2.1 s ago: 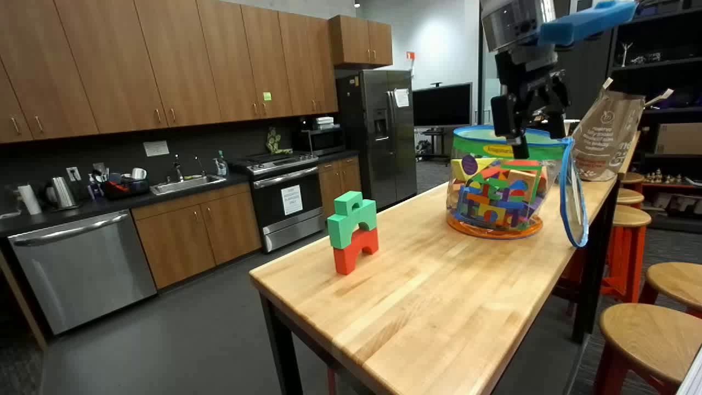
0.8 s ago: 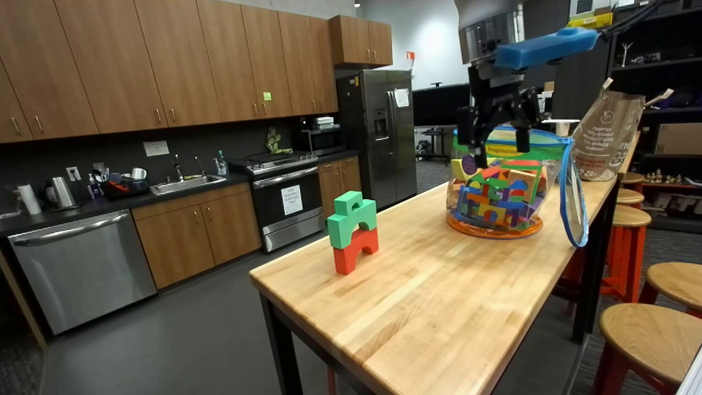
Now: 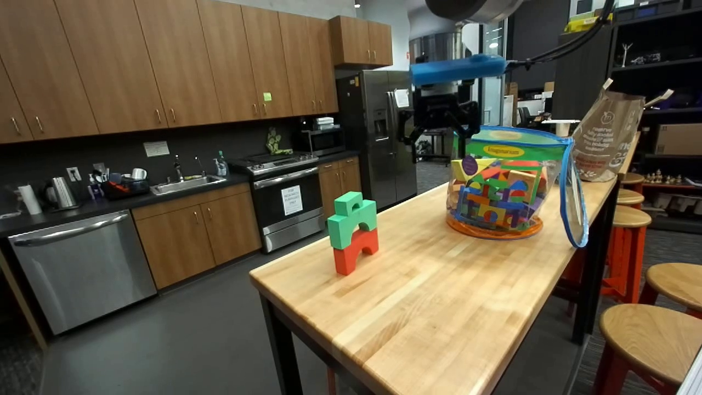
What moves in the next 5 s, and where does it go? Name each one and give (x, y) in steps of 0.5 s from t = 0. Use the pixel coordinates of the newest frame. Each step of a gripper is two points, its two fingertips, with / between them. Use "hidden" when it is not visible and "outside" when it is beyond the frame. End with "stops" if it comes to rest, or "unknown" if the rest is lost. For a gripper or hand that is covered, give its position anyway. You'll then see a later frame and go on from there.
small green arch block: (349, 203) (349, 203) (349, 203) (349, 203) (349, 203) (349, 204) (350, 204) (353, 197) (361, 171) (381, 147) (419, 135)
gripper: (460, 160)/(417, 165) (427, 165)/(387, 166) (393, 166)/(357, 164) (369, 173)/(337, 169) (370, 181)/(342, 179) (369, 191)/(341, 191) (364, 203)/(345, 203) (360, 197)/(348, 197) (367, 171)/(356, 171) (387, 148)/(375, 147) (426, 133)/(414, 133)

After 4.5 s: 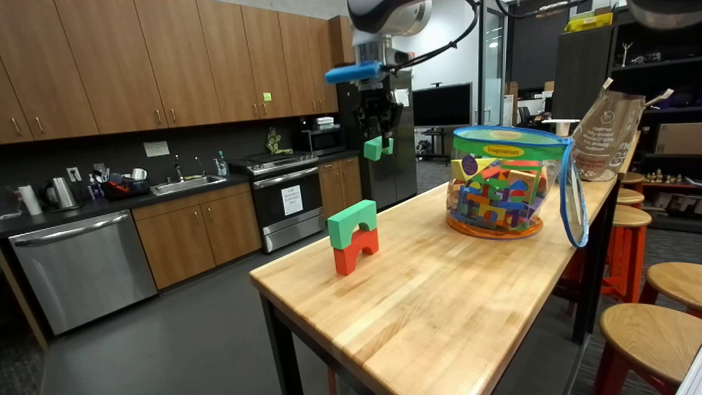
small green arch block: (378, 148) (416, 136) (454, 123) (477, 118) (499, 112) (515, 110) (517, 113) (519, 116) (520, 140) (521, 177) (521, 179)
gripper: (385, 149)/(373, 148) (423, 134)/(411, 134) (461, 124)/(449, 124) (487, 116)/(477, 116) (508, 109)/(498, 108) (523, 112)/(513, 110) (526, 112)/(516, 111) (523, 118)/(514, 117) (526, 120)/(517, 120) (531, 115)/(513, 116) (520, 106)/(496, 107)

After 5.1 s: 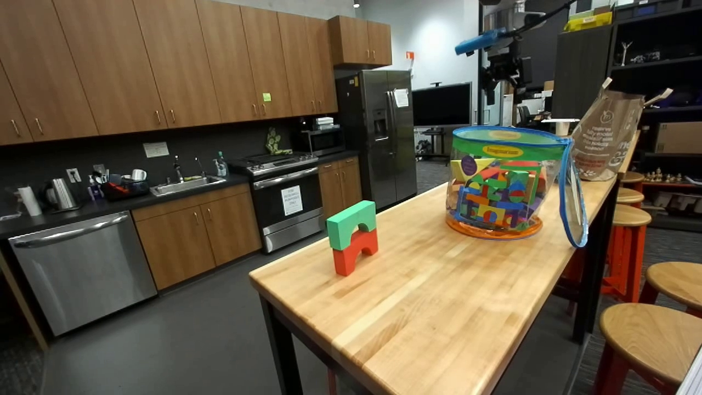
large green arch block: (352, 223) (352, 223) (352, 223) (352, 223) (352, 223) (352, 223) (352, 223) (351, 222) (349, 222) (356, 204) (374, 188)
gripper: (517, 105)/(492, 106) (445, 115)/(418, 113) (415, 135)/(388, 132) (395, 158)/(368, 154) (386, 174)/(359, 171) (380, 190)/(354, 186) (373, 202)/(347, 197) (363, 217)/(339, 213) (358, 222)/(346, 220) (364, 201)/(352, 200) (381, 188)/(367, 188)

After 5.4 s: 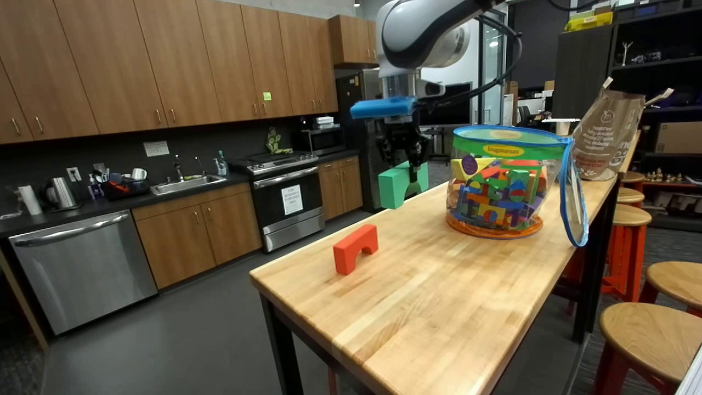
large green arch block: (403, 183) (448, 160) (484, 132) (505, 112) (517, 107) (520, 109) (517, 113) (517, 122) (512, 160) stops
gripper: (413, 184)/(399, 182) (460, 160)/(446, 158) (491, 134)/(478, 133) (514, 112)/(501, 111) (523, 107)/(512, 106) (524, 110)/(515, 109) (520, 116)/(512, 115) (520, 115)/(514, 115) (522, 113)/(511, 114) (512, 100)/(496, 102) (482, 95)/(460, 96)

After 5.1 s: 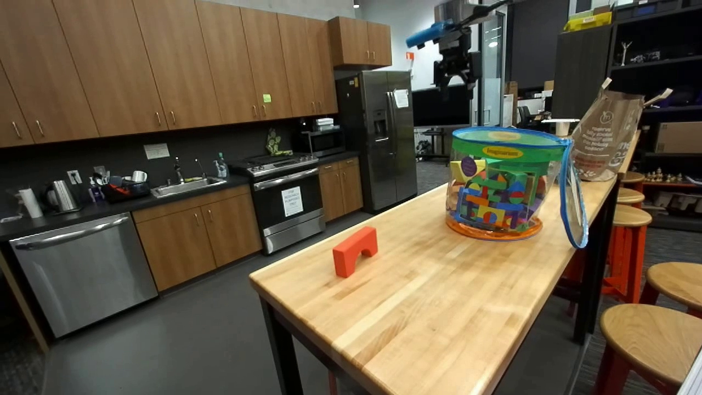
red arch block: (355, 249) (355, 249) (355, 249) (355, 249) (355, 249) (355, 249) (355, 249) (355, 249) (359, 238) (372, 209) (399, 176)
gripper: (468, 100)/(446, 101) (419, 133)/(395, 130) (408, 163)/(383, 159) (405, 190)/(376, 188) (393, 206)/(363, 204) (376, 218)/(347, 215) (368, 234)/(340, 232) (367, 246)/(343, 245) (362, 237)/(350, 236) (374, 203)/(362, 203) (403, 170)/(391, 169)

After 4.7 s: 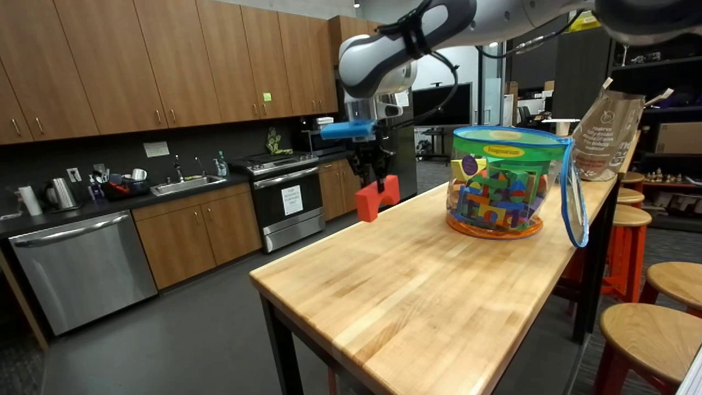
red arch block: (377, 198) (410, 165) (437, 147) (454, 137) (467, 117) (484, 112) (499, 119) (506, 121) (506, 124) (505, 131) (505, 137)
gripper: (382, 192)/(370, 191) (415, 160)/(404, 159) (438, 143)/(428, 141) (454, 135)/(446, 132) (464, 112)/(457, 109) (480, 107)/(475, 104) (498, 116)/(493, 113) (500, 119)/(497, 117) (501, 112)/(499, 110) (497, 123)/(495, 121) (496, 136)/(495, 135)

